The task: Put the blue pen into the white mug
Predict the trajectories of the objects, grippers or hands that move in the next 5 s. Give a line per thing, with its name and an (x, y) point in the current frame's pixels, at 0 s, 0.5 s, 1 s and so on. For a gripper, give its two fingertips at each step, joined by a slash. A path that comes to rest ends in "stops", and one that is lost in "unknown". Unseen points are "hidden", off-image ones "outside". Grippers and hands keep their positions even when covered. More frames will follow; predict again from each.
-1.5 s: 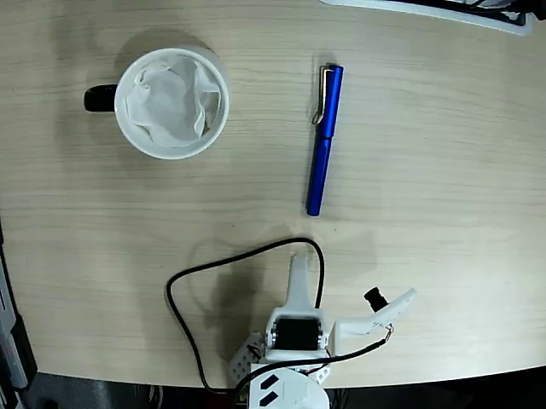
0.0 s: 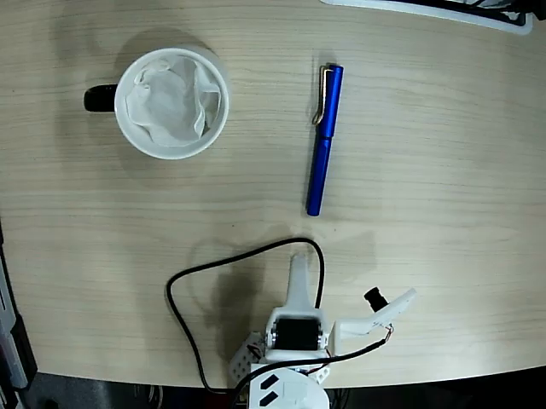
gripper: (300, 253)/(300, 253) (300, 253)/(300, 253) (300, 253)/(300, 253) (300, 253)/(300, 253) (309, 266)/(309, 266) (378, 267)/(378, 267) (410, 172)/(410, 172) (384, 121)/(373, 118) (355, 134)/(341, 131) (361, 122)/(316, 111) (345, 121)/(295, 111)

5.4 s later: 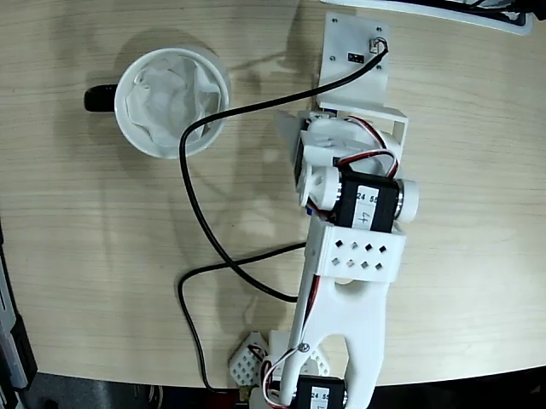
blue pen: (325, 139) (325, 139) (325, 139) (325, 139) (325, 138) (325, 136) (333, 113) (342, 90) (351, 66) (264, 85) (169, 108)
gripper: (342, 121)/(290, 111) (350, 123)/(299, 112) (346, 127)/(298, 116) (344, 128)/(309, 121) (341, 121)/(327, 118) (336, 121)/(324, 118) (346, 106)/(333, 103) (368, 64)/(351, 61) (369, 57)/(348, 54) (279, 77)/(255, 78) (167, 107)/(145, 113)

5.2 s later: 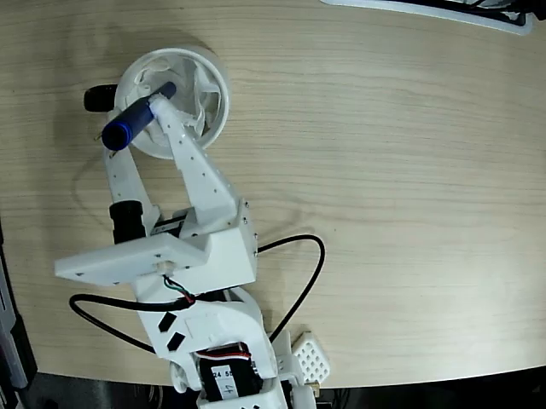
blue pen: (139, 116) (147, 113) (155, 111) (163, 108) (186, 76) (195, 75) stops
gripper: (160, 114)/(139, 120) (172, 124)/(154, 129) (173, 117)/(153, 123) (178, 117)/(135, 131) (157, 145)/(96, 173) (226, 217)/(226, 217) (328, 198)/(328, 198) (315, 218)/(315, 218) (305, 233)/(305, 233) (300, 244)/(300, 244) (299, 246)/(299, 246)

